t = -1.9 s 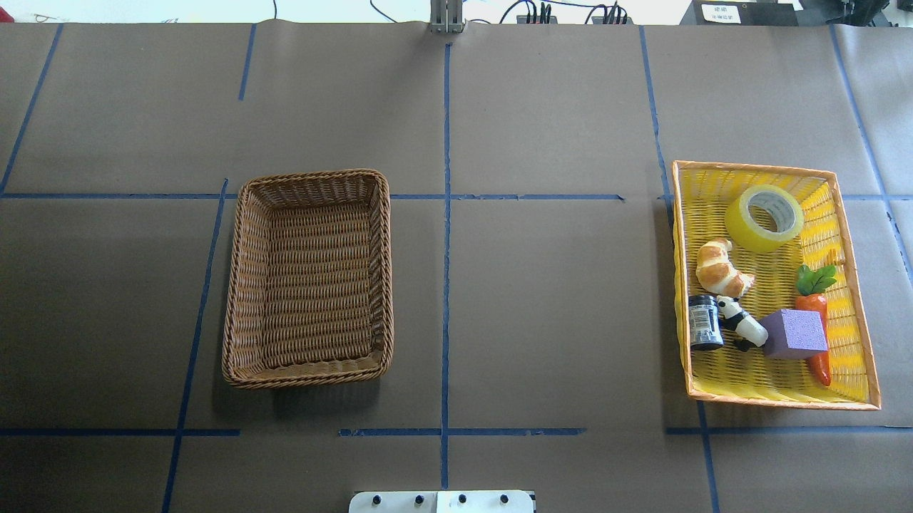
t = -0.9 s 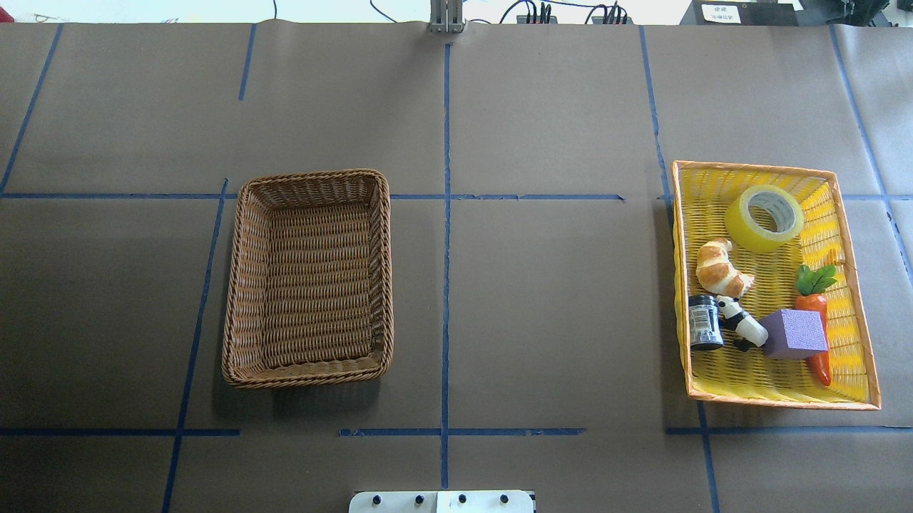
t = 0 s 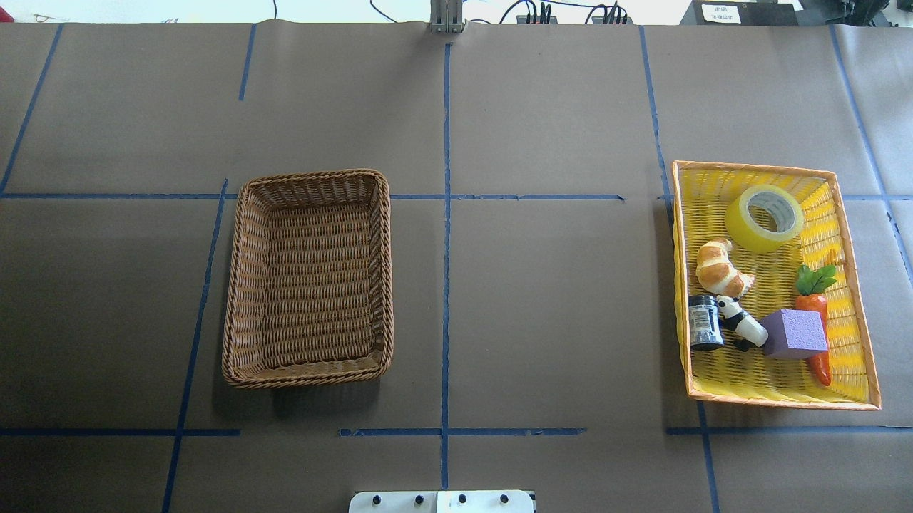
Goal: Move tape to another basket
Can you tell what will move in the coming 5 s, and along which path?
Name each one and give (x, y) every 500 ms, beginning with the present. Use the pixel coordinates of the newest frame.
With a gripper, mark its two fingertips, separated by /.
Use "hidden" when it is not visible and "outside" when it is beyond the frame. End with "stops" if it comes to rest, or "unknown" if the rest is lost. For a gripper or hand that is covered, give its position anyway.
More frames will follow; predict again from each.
yellow tape roll: (765, 218) (765, 218) (765, 218) (765, 218) (765, 218) (765, 218) (764, 219) (764, 223) (766, 219) (734, 197) (702, 175)
robot's right gripper: outside outside (854, 177)/(905, 179) (812, 191)/(862, 194) (775, 208)/(822, 212) (762, 221)/(810, 223) (763, 225)/(810, 227) (768, 227)/(799, 229) (780, 222)/(790, 223) (788, 196)/(797, 198) (729, 182)/(738, 187)

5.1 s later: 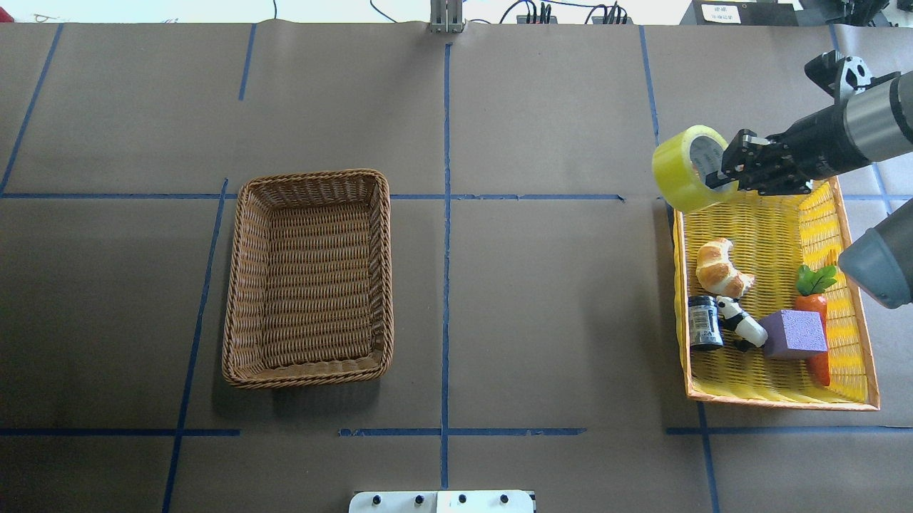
yellow tape roll: (693, 168) (615, 191) (562, 219) (518, 251) (456, 289) (435, 305) (414, 321) (389, 331) (384, 332) (383, 342) (360, 325)
robot's left gripper: outside outside/(31, 190) (97, 219)/(122, 181) (198, 208)/(204, 144) (311, 241)/(303, 158) (361, 279)/(356, 194) (387, 309)/(386, 225) (395, 316)/(395, 232) (402, 310)/(403, 245) (410, 298)/(410, 297) (372, 264)/(373, 263)
robot's right gripper: (704, 185)/(712, 190) (623, 207)/(630, 214) (570, 238)/(577, 246) (525, 271)/(530, 279) (464, 311)/(469, 320) (444, 330)/(450, 339) (419, 345)/(425, 354) (396, 352)/(403, 362) (392, 354)/(400, 363) (391, 333)/(416, 371) (403, 306)/(432, 353)

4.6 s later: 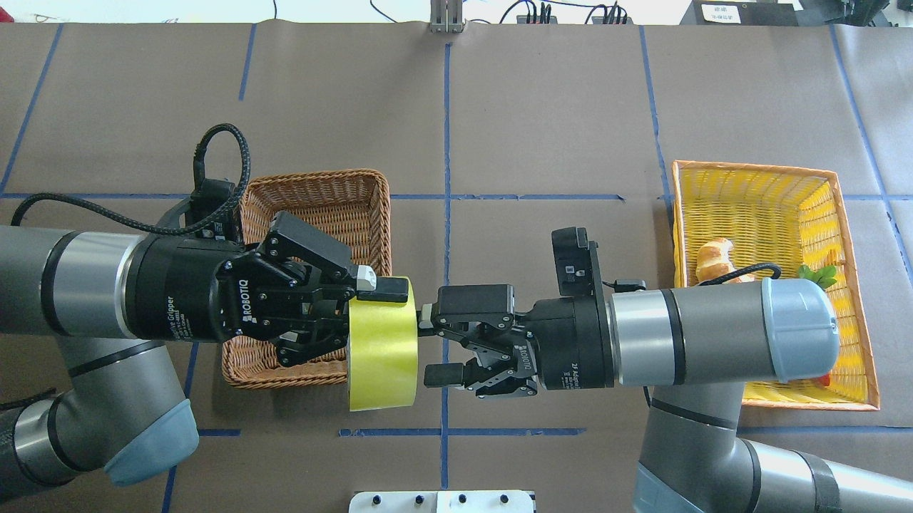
yellow tape roll: (382, 343) (356, 322) (330, 301) (311, 285) (310, 274) (306, 272) (315, 276) stops
robot's left gripper: (409, 299)/(409, 298) (365, 256)/(365, 255) (361, 259)/(361, 258) (349, 263)/(349, 262) (342, 263)/(343, 262) (341, 274)/(342, 274) (331, 276)/(336, 276) (293, 262)/(344, 269) (189, 206)/(250, 218) (59, 157)/(119, 166) outside
robot's right gripper: (392, 329)/(420, 371) (407, 297)/(436, 345) (476, 203)/(515, 243) (559, 161)/(610, 182) (674, 162)/(729, 161) (778, 175)/(833, 160) (812, 179)/(866, 165) (841, 186)/(894, 170) outside outside outside

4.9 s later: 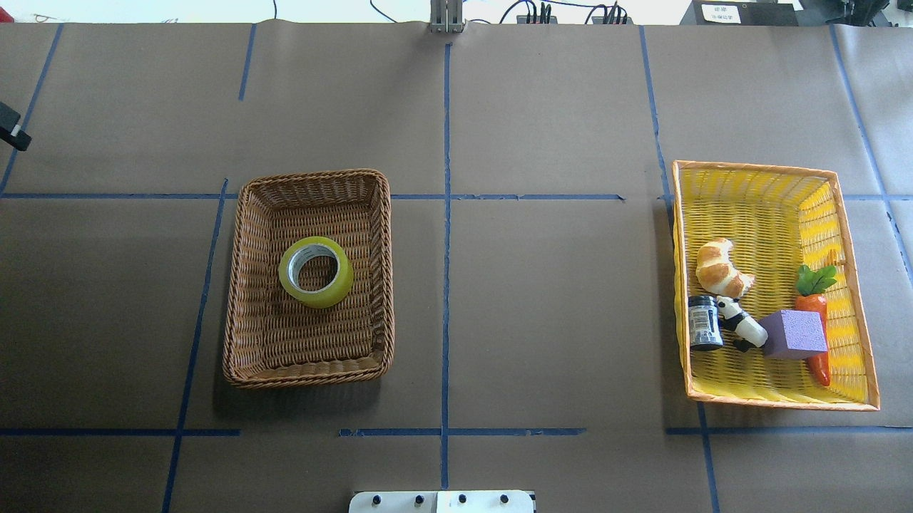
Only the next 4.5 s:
robot's left gripper: outside/(25, 147) outside outside outside outside stops

